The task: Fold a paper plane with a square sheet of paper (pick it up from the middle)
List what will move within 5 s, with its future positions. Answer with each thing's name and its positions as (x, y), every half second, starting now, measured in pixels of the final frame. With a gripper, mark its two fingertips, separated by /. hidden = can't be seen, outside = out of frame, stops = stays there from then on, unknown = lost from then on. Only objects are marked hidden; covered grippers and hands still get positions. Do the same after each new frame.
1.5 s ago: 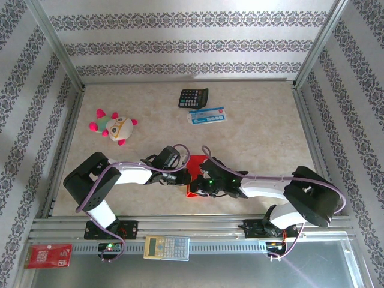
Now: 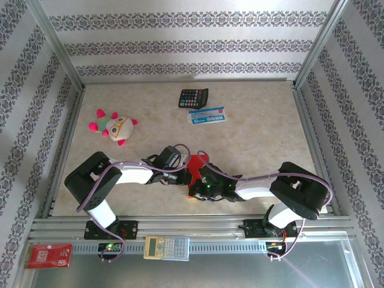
robot's right gripper: (189, 195)/(189, 195) (189, 195)/(189, 195) (187, 198)/(187, 198) (189, 189)/(190, 190) (192, 188)/(192, 188) (195, 187)/(195, 187) (199, 183)/(200, 183) (201, 179)/(201, 179) (206, 177)/(206, 177) (205, 175)/(205, 175) (211, 172)/(212, 172)

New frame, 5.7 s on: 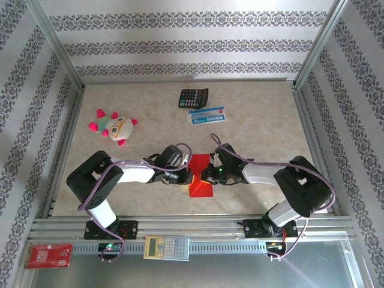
robot's left gripper: (192, 182)/(192, 182) (192, 182)/(192, 182) (183, 181)/(188, 181) (195, 187)/(195, 187) (198, 188)/(198, 188) (198, 189)/(198, 189) (193, 194)/(194, 194) stops

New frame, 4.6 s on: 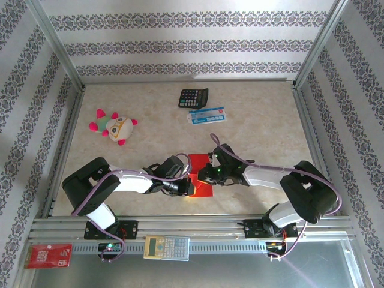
robot's left gripper: (194, 193)/(194, 193) (194, 194)/(194, 194) (194, 194)/(194, 194) (194, 193)/(194, 193) (197, 175)/(198, 175) (194, 178)/(194, 178) stops
robot's right gripper: (197, 179)/(199, 179) (199, 181)/(200, 181) (207, 174)/(207, 175) (219, 165)/(220, 165) (217, 174)/(222, 176) (210, 191)/(217, 194) (208, 193)/(215, 196) (208, 193)/(214, 195) (206, 192)/(212, 194) (203, 190)/(209, 192) (198, 183)/(205, 186)

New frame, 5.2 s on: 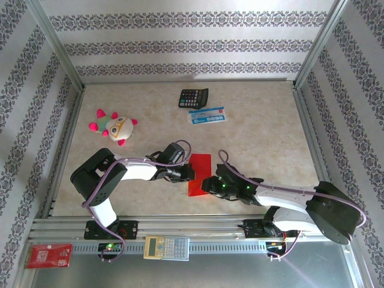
red folded paper: (200, 175) (200, 175) (202, 173) (212, 166) (212, 166) (203, 172) (196, 177) (196, 176) stops
robot's left gripper: (194, 178)/(195, 178) (194, 178)/(195, 178) (193, 177)/(198, 176) (172, 149)/(180, 145) (161, 161)/(168, 157) (172, 163)/(175, 160) (190, 164)/(191, 163) (192, 166)/(193, 165) stops
robot's right gripper: (202, 186)/(208, 189) (207, 190)/(209, 191) (210, 188)/(210, 188) (223, 165)/(223, 165) (196, 187)/(196, 187) (189, 192)/(191, 191) (189, 192)/(191, 192) (188, 191)/(192, 190) (192, 188)/(192, 188) (196, 182)/(196, 181) (204, 181)/(204, 181)

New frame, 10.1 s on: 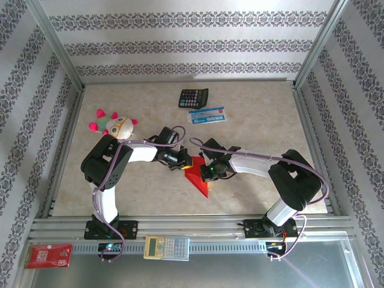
red folded paper: (196, 174) (196, 174) (196, 173) (195, 169) (193, 165) stops
robot's left gripper: (192, 167)/(193, 166) (192, 167)/(193, 166) (188, 159)/(193, 157) (175, 158)/(177, 157) (193, 178)/(194, 178) (200, 178)/(200, 178) (198, 181)/(198, 181) (197, 183)/(198, 182) (183, 161)/(184, 161) (192, 154)/(192, 154) (192, 157)/(193, 156)
robot's right gripper: (204, 178)/(204, 178) (204, 178)/(204, 178) (204, 178)/(204, 178) (201, 170)/(201, 170) (199, 168)/(199, 168) stops

